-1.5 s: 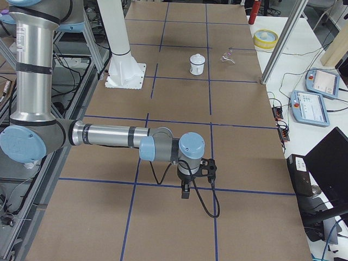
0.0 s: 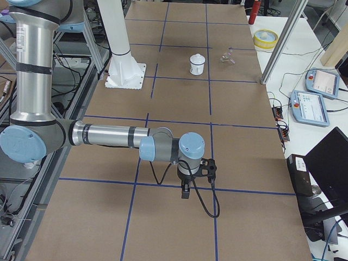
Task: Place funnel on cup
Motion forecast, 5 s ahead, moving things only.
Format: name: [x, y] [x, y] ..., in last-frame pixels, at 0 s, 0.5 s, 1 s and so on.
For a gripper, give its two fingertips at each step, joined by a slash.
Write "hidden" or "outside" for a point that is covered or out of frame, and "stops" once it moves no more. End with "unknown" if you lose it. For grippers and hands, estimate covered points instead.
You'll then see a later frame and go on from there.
white lid with knob: [197, 58] [197, 58] [197, 58] [197, 58] [197, 58] [197, 58] [197, 57] [198, 56] [198, 54] [193, 51] [188, 49]
robot's left gripper: outside [217, 13]/[214, 17] [202, 39]/[204, 45] [197, 50]/[199, 57] [195, 54]/[198, 61] [197, 54]/[200, 61] [197, 54]/[200, 61] [197, 56]/[199, 60] [198, 53]/[199, 56] [197, 39]/[198, 42] [189, 42]/[189, 44]

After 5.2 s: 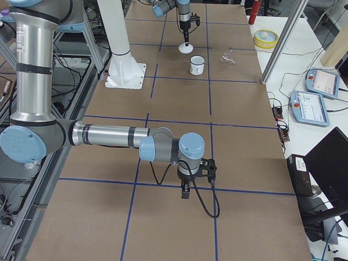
white lid with knob: [186, 48] [180, 56] [179, 57] stops
robot's left gripper: [186, 45]/[186, 48] [180, 53]/[180, 56] [178, 56]/[178, 58] [178, 56]/[178, 59] [184, 46]/[184, 52] [201, 39]/[207, 40] [212, 45]/[219, 42] [221, 51]/[229, 47] [227, 52]/[234, 49] [229, 53]/[235, 51] [232, 53]/[233, 52]

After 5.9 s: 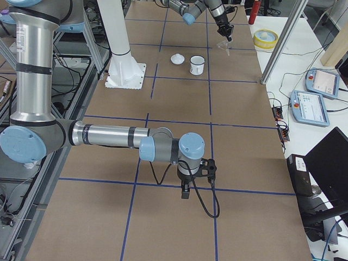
clear funnel: [225, 46] [211, 43] [201, 43] [199, 50] [197, 56] stops
robot's left gripper: [228, 42]/[229, 42] [217, 36]/[217, 36] [204, 49]/[205, 49] [202, 59]/[203, 59] [202, 62]/[202, 62] [202, 63]/[202, 63] [200, 54]/[203, 60] [210, 25]/[210, 32] outside/[212, 2] outside outside

